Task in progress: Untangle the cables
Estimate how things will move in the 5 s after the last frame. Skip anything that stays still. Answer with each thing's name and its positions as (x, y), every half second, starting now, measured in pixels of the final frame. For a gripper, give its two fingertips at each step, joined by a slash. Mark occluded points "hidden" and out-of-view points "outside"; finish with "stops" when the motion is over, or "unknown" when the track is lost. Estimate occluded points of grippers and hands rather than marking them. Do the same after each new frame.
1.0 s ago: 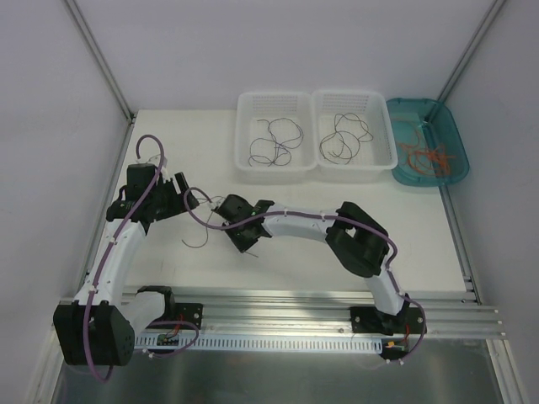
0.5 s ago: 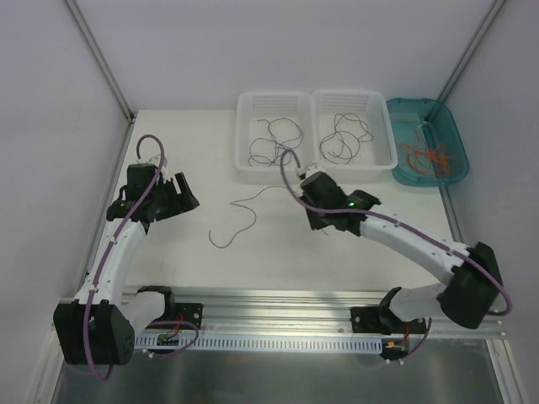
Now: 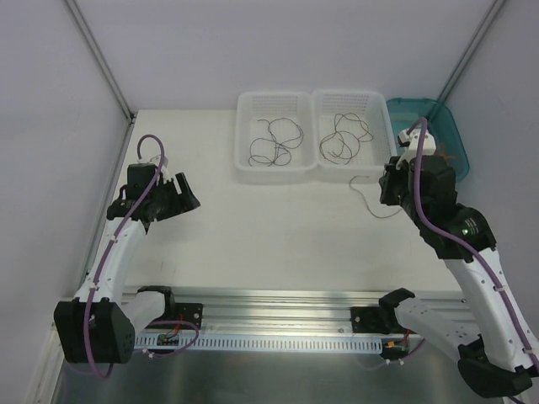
thin dark cable: (375, 199) (366, 168) (367, 163) (367, 170) (367, 172) (367, 172) (367, 172) (367, 162) (367, 150) (369, 133) (351, 136)
robot's right gripper: (382, 179)/(382, 179) (385, 123)/(385, 123) (373, 90)/(373, 90) (347, 134)/(355, 135) (355, 131)/(376, 133) (361, 187)/(377, 191) (368, 182)/(380, 187) (372, 185)/(372, 185) (386, 166)/(386, 166) (391, 109)/(391, 109) (366, 112)/(366, 112)

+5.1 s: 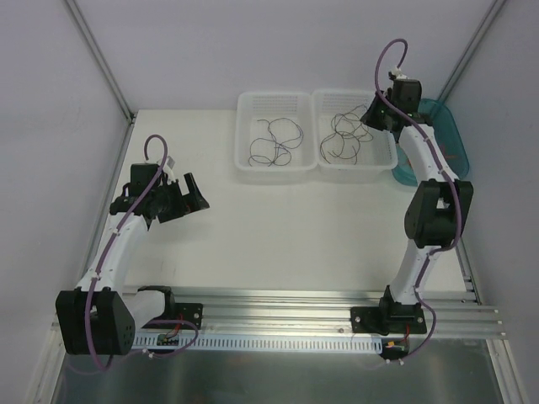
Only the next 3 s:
thin dark cable: (349, 137) (342, 147) stops
robot's left gripper: (183, 213)/(208, 204) (183, 213)/(208, 204) (181, 209)/(206, 201) (167, 199)/(196, 196) (156, 211)/(188, 211) (151, 222)/(185, 225) (150, 223)/(184, 226)
robot's right gripper: (362, 119)/(363, 120) (355, 144)/(364, 148) (383, 124)/(412, 132) (442, 188)/(484, 202) (431, 235)/(471, 247) (418, 235)/(456, 246) (419, 235)/(457, 247)

